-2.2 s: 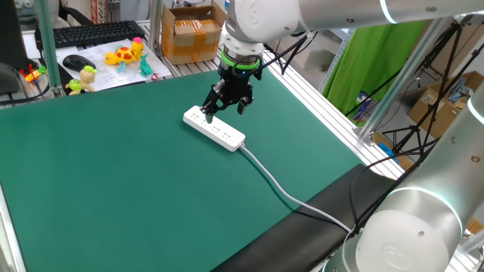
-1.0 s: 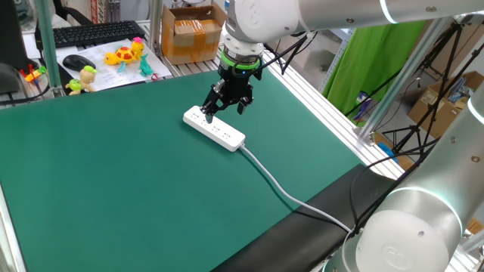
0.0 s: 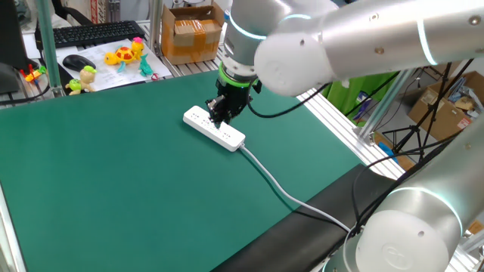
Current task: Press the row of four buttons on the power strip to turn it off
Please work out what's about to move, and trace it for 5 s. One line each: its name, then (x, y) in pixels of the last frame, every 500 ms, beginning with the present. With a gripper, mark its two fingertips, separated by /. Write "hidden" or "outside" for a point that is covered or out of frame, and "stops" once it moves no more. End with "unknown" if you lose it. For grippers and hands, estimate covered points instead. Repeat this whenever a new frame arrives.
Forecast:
gripper: (214, 126)/(227, 121) (221, 123)/(221, 123) (222, 118)/(222, 118) (229, 119)/(229, 119) (234, 116)/(234, 116) (238, 109)/(238, 109) (240, 115)/(240, 115) (238, 119)/(238, 119) (236, 123)/(236, 123) (235, 124)/(235, 124) (231, 121)/(236, 118)

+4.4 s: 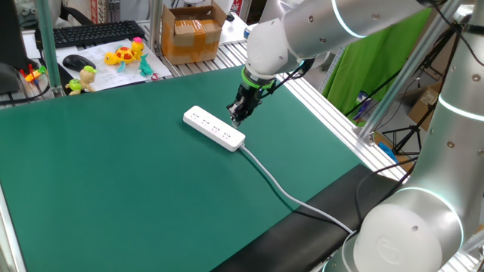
gripper: (235, 125)/(235, 125) (233, 122)/(236, 120) (228, 123)/(239, 116) (233, 120)/(245, 113) (233, 122)/(244, 115) (231, 124)/(243, 117) (230, 124)/(241, 117) (230, 123)/(241, 117) (231, 123)/(240, 118) (229, 125)/(242, 116) (228, 126)/(243, 116)

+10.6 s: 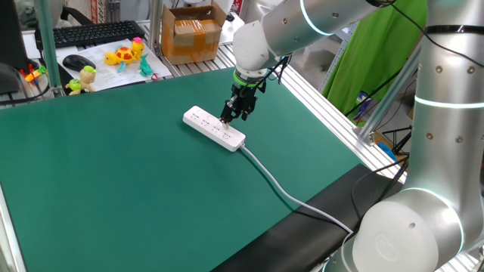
gripper: (226, 127)/(243, 119) (226, 125)/(243, 118) (223, 117)/(240, 110) (223, 120)/(239, 112) (221, 121)/(237, 113) (221, 123)/(238, 115) (221, 124)/(238, 115) (223, 124)/(239, 116) (221, 123)/(238, 115) (214, 117)/(231, 110) (210, 117)/(228, 109)

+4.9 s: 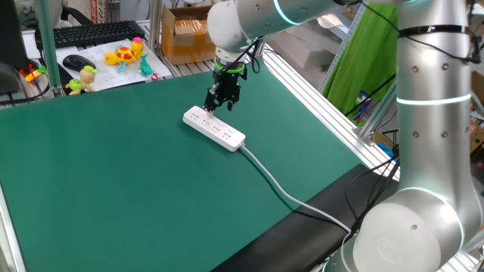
gripper: (211, 117)/(229, 109) (212, 117)/(229, 110) (212, 117)/(230, 110) (212, 118)/(230, 111) (209, 116)/(227, 109) (207, 113)/(224, 106) (202, 112)/(220, 105) (201, 112)/(219, 105) (202, 111)/(220, 104) (207, 107)/(225, 101) (207, 104)/(228, 99)

